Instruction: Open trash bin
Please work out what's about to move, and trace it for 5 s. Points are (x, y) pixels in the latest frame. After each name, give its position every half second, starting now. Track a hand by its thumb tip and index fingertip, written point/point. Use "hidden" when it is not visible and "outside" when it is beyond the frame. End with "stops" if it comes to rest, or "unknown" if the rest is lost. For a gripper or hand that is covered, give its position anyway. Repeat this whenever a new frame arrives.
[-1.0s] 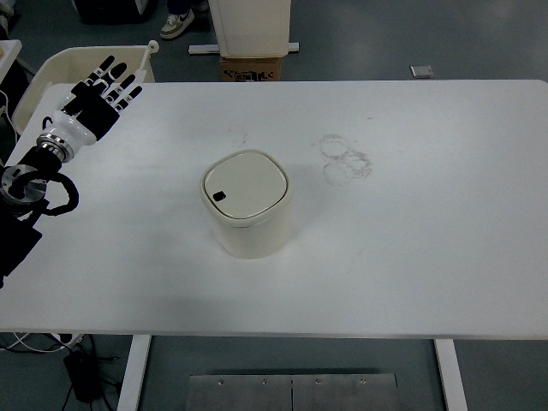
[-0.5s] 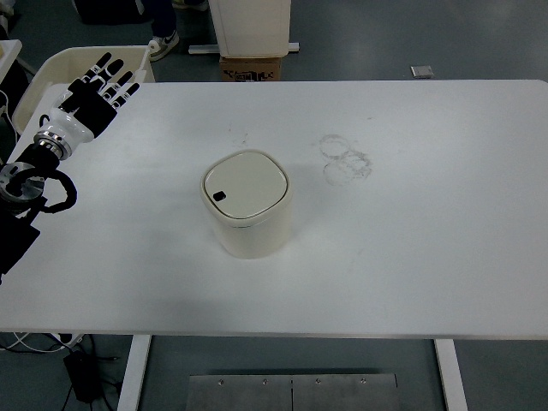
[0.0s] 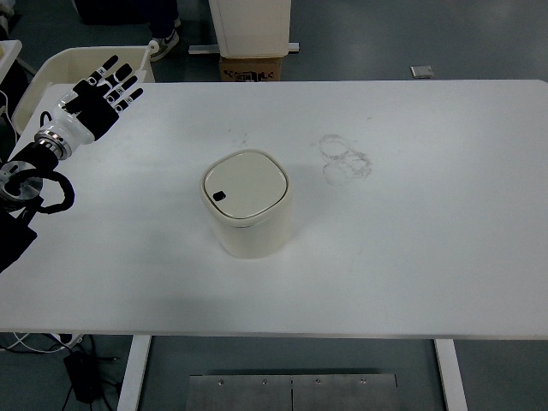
black and white robot hand: (128, 66)/(141, 90) (135, 52)/(147, 76) (152, 39)/(165, 33) (164, 52)/(184, 16) (164, 64)/(187, 28) (205, 137)/(212, 100) (220, 204)/(233, 163) (214, 225)/(228, 179) (206, 238)/(222, 195) (206, 242)/(222, 199) (208, 209)/(223, 165)

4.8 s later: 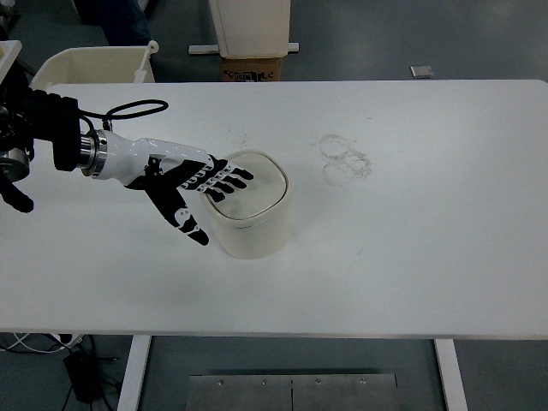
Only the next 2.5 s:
black and white robot hand: (206, 243)/(222, 199) (211, 163)/(225, 118) (213, 116)/(227, 70) outside (120, 25)/(135, 29) (128, 45)/(147, 65)

